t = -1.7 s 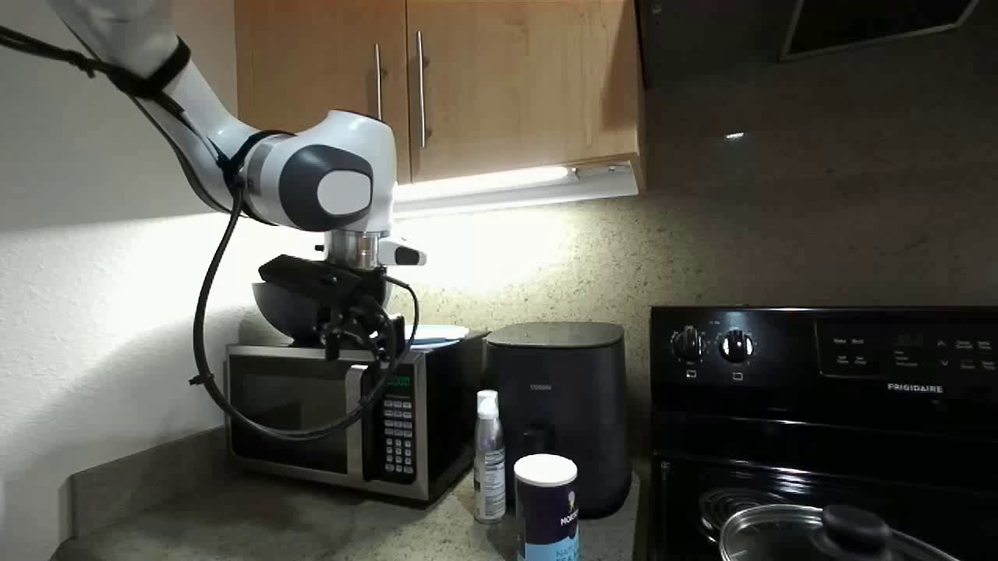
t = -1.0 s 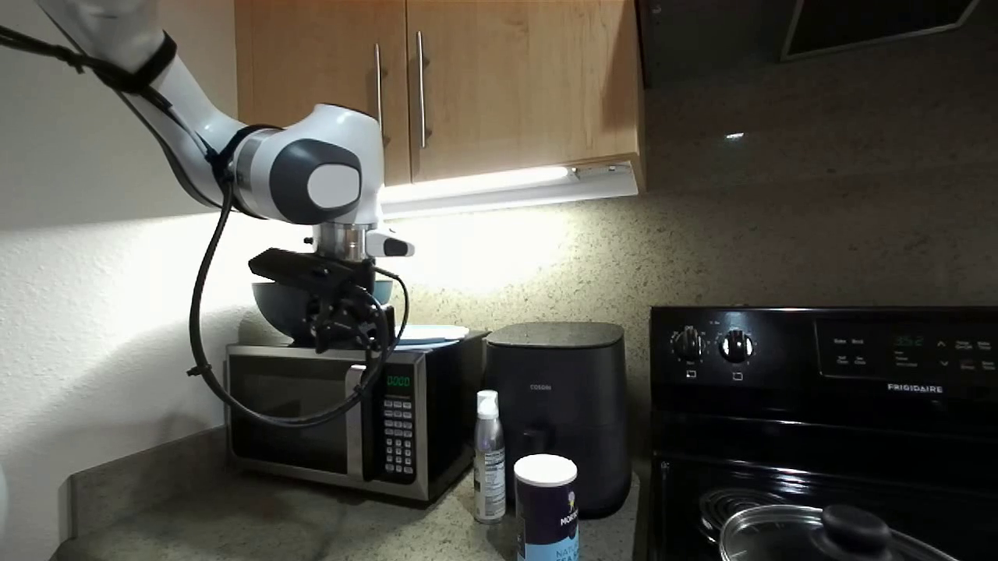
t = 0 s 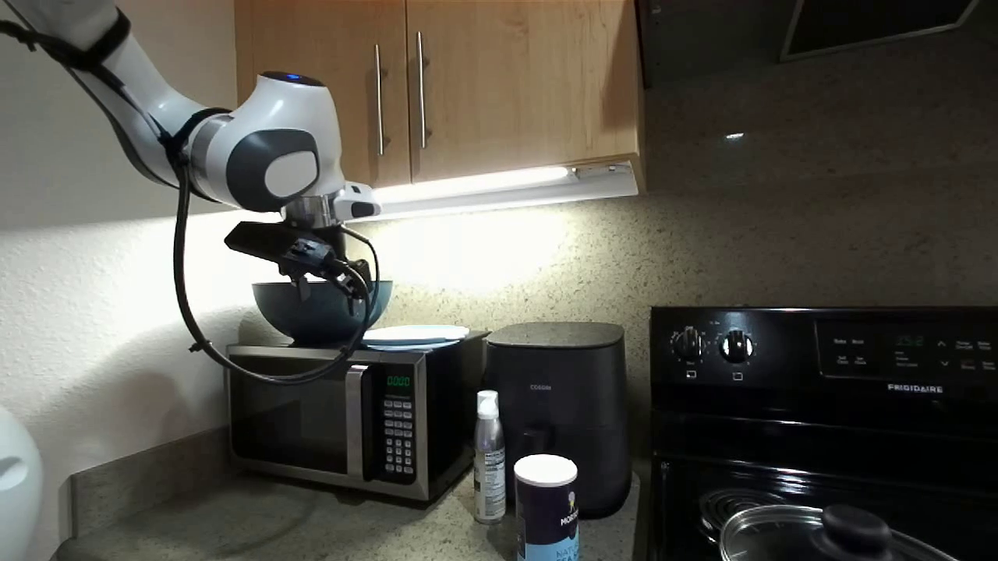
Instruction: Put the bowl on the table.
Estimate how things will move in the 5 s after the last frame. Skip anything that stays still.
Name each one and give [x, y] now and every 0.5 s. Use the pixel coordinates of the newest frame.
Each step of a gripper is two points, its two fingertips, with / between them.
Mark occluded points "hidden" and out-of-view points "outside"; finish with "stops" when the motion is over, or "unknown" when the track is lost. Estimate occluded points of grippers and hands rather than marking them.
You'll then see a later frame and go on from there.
gripper: [353, 312]/[307, 298] [360, 292]/[319, 276] [392, 320]/[352, 306] [379, 281]/[339, 266] [364, 265]/[325, 248] [347, 294]/[305, 277] [349, 296]/[306, 282] [330, 287]/[287, 270] [332, 291]/[291, 273] [349, 300]/[313, 280] [351, 303]/[322, 287]

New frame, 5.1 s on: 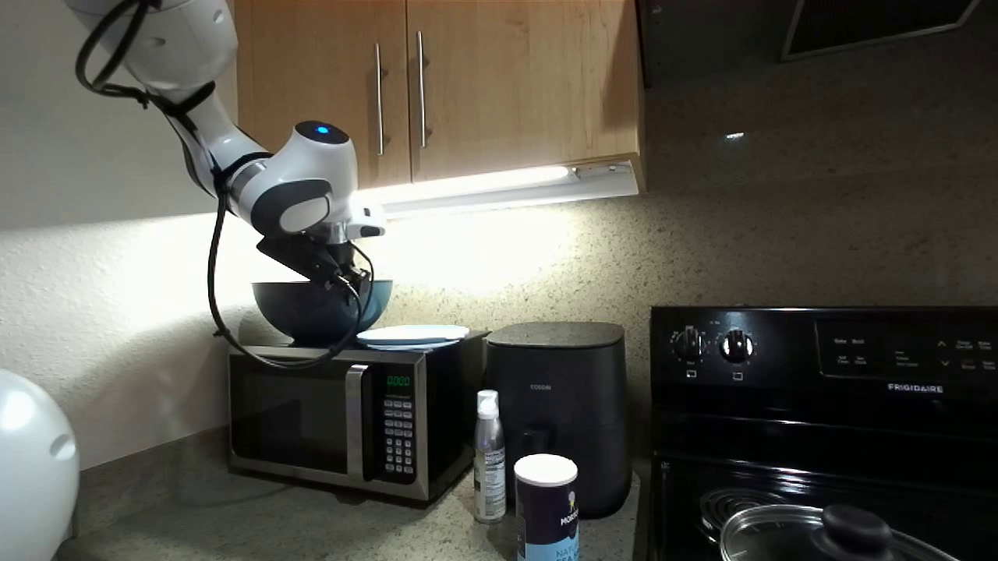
large dark blue bowl: [323, 312] [278, 313] [231, 313] [176, 310] [174, 339] [191, 372] [217, 393] [234, 407] [233, 411] [235, 427] [231, 449]
gripper: [350, 302]/[323, 287] [344, 299]/[335, 293] [309, 302]/[305, 300] [273, 306]/[268, 304] [277, 351]/[273, 348] [284, 373]/[280, 370] [326, 388]/[322, 386] [330, 411]/[326, 409] [332, 403]/[328, 400] [330, 427]/[326, 425] [332, 434]/[328, 432]

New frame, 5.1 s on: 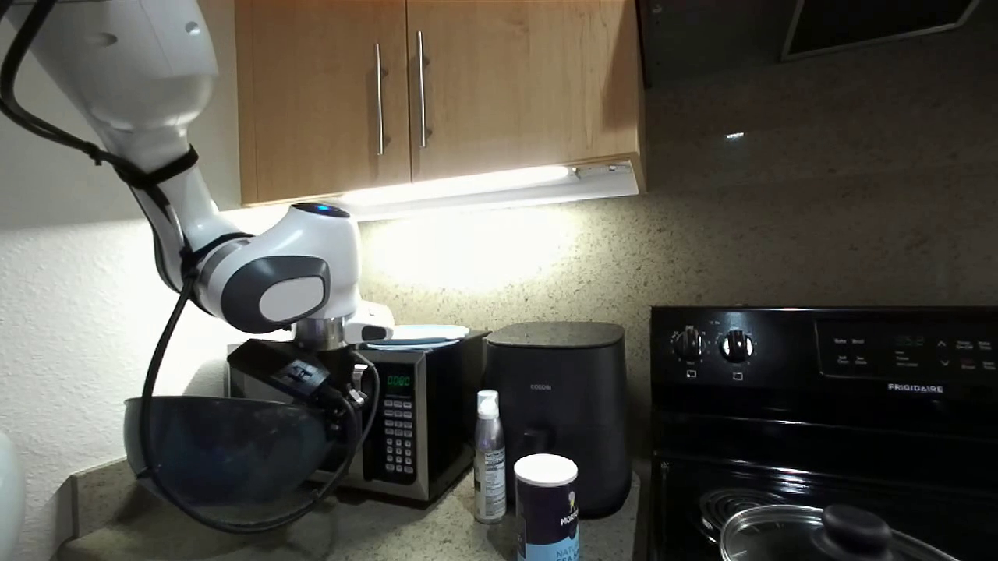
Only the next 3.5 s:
large dark blue bowl: [231, 452] [229, 477] [228, 502] [228, 503] [229, 500] [231, 504] [234, 508] [235, 511]
gripper: [332, 437]/[328, 435] [334, 462]/[330, 461] [334, 473]/[331, 472] [334, 478]/[330, 476] [340, 441]/[336, 440] [369, 444]/[348, 441] [366, 454]/[322, 445] [368, 452]/[320, 443]

